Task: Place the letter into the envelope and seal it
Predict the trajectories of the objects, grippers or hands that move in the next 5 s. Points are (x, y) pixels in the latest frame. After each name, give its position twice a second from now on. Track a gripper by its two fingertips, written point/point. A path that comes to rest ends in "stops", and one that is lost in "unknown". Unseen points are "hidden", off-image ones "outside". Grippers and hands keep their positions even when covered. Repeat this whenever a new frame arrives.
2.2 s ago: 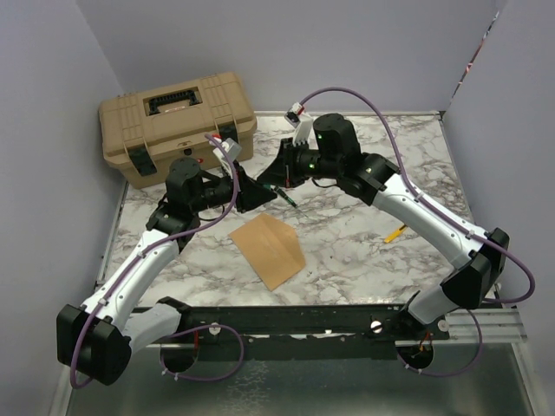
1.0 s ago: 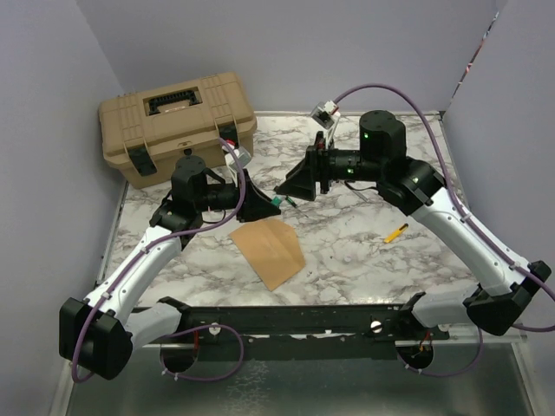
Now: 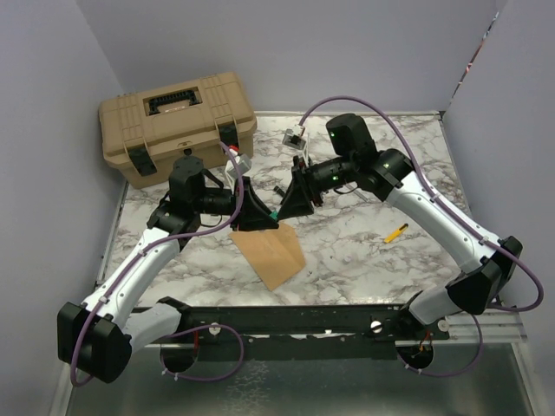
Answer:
green glue stick: (274, 215) (271, 200) (270, 196) (274, 212) (272, 212) (269, 196) hidden (274, 218) hidden hidden hidden
robot's left gripper: (279, 221)/(279, 224) (274, 204)/(275, 207) (274, 199)/(276, 202) (278, 218)/(278, 221) (277, 218)/(278, 221) (271, 196)/(273, 198) (278, 213)/(278, 216) (278, 223)/(278, 227) (277, 226)/(277, 229) (264, 196)/(266, 199) (258, 184)/(262, 187)
robot's right gripper: (277, 216)/(279, 209) (273, 195)/(274, 195) (269, 187)/(282, 185) (278, 217)/(281, 206) (275, 208)/(276, 206) (265, 181)/(276, 190) (264, 205)/(274, 197) (271, 220)/(273, 210) (277, 220)/(277, 219) (265, 191)/(266, 191) (254, 182)/(262, 188)

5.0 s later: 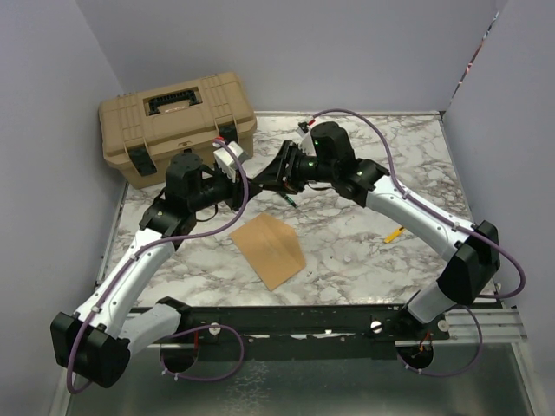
green glue stick: hidden (258, 183) (258, 184) (259, 188) (265, 180) (275, 172) (277, 169) (274, 171) (275, 169) (275, 170) (272, 175)
robot's left gripper: (258, 184)/(262, 187) (259, 186)/(262, 189) (260, 188)/(263, 191) (262, 190)/(264, 193) (257, 186)/(275, 194) (265, 175)/(274, 173) (269, 173)/(271, 171) (269, 173)/(270, 173) (272, 173)/(272, 173) (270, 176)/(271, 176) (268, 176)/(269, 176)
robot's right gripper: (254, 182)/(262, 188) (261, 185)/(261, 185) (256, 175)/(267, 181) (257, 185)/(259, 186) (268, 173)/(269, 174) (279, 163)/(279, 165) (278, 162)/(278, 164) (275, 165)/(277, 171) (270, 172)/(271, 176) (269, 173)/(270, 177) (269, 167)/(269, 172)

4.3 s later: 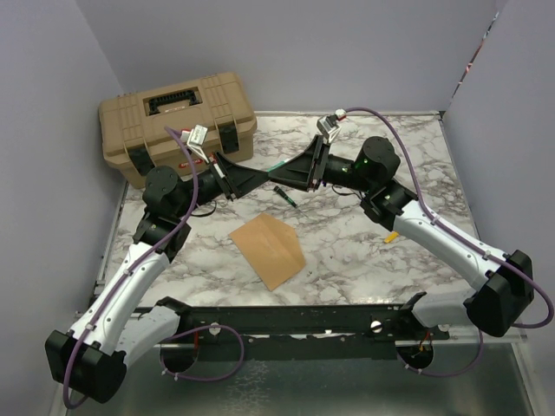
robot's left gripper: (271, 174)/(271, 174) (269, 176)/(269, 176) (268, 176)/(269, 176) (262, 177)/(273, 177) (244, 200)/(260, 195) (250, 232)/(252, 231) (254, 238)/(254, 238) stops
robot's right gripper: (269, 173)/(270, 177) (269, 169)/(270, 174) (268, 168)/(268, 172) (269, 167)/(270, 169) (294, 190)/(298, 190) (275, 220)/(279, 217) (259, 231)/(263, 228) (263, 234)/(267, 231) (264, 240)/(267, 237) (266, 251)/(270, 247) (261, 243)/(265, 240)

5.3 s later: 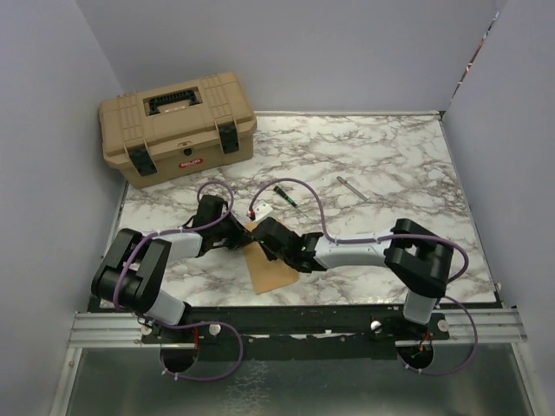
green glue stick: hidden hidden hidden hidden hidden hidden hidden hidden hidden (277, 207) (275, 191)
robot's left gripper: (255, 238)/(255, 238) (256, 238)/(256, 238) (256, 237)/(256, 237) (256, 237)/(256, 237) (254, 242)/(254, 242) (254, 244)/(254, 244) (254, 244)/(254, 244) (253, 245)/(253, 245) (252, 244)/(252, 244) (246, 220)/(260, 204) (255, 187)/(261, 182)
robot's right gripper: (265, 243)/(268, 240) (269, 246)/(273, 243) (257, 229)/(261, 226) (261, 237)/(265, 234) (260, 244)/(263, 241) (258, 258)/(261, 254) (255, 260)/(259, 257) (250, 248)/(254, 245) (251, 230)/(255, 227) (275, 184)/(279, 185) (271, 175)/(273, 178)

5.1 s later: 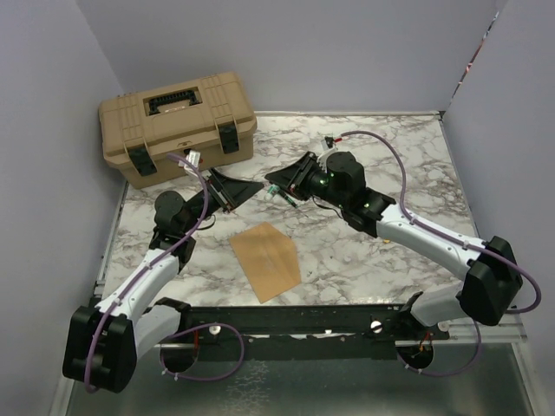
green glue stick: (274, 188) (271, 187) (270, 190) (274, 195) (276, 201) (275, 209) (276, 224) hidden hidden hidden hidden
robot's left gripper: (256, 187)/(262, 183) (266, 193)/(268, 190) (269, 193)/(269, 193) (272, 201)/(272, 201) (273, 206)/(273, 206) (269, 206)/(275, 209) (245, 205)/(252, 205) (248, 235)/(248, 235) stops
robot's right gripper: (268, 177)/(270, 179) (261, 175)/(263, 178) (260, 181)/(262, 183) (269, 181)/(274, 187) (270, 200)/(272, 201) (274, 200)/(275, 200) (275, 218)/(279, 217) (262, 242)/(266, 240) (256, 240)/(260, 238) (257, 243)/(262, 241) (259, 251)/(264, 248)

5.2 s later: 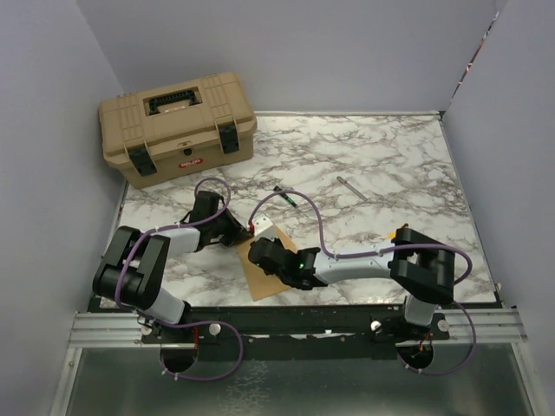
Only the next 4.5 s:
green glue stick: hidden hidden hidden hidden hidden hidden hidden (275, 227) (284, 216) (288, 210)
robot's left gripper: (252, 234)/(252, 234) (252, 234)/(252, 234) (252, 234)/(252, 234) (252, 234)/(252, 234) (252, 234)/(252, 234) (252, 234)/(252, 234) (252, 234)/(252, 234) (250, 233)/(250, 233) (242, 232)/(251, 227) (240, 239)/(252, 231)
robot's right gripper: (261, 256)/(266, 253) (267, 259)/(272, 257) (262, 255)/(266, 253) (262, 248)/(266, 246) (267, 259)/(271, 257) (268, 261)/(272, 259) (263, 252)/(268, 250) (270, 242)/(275, 241) (297, 212)/(301, 214) (287, 210)/(289, 212)

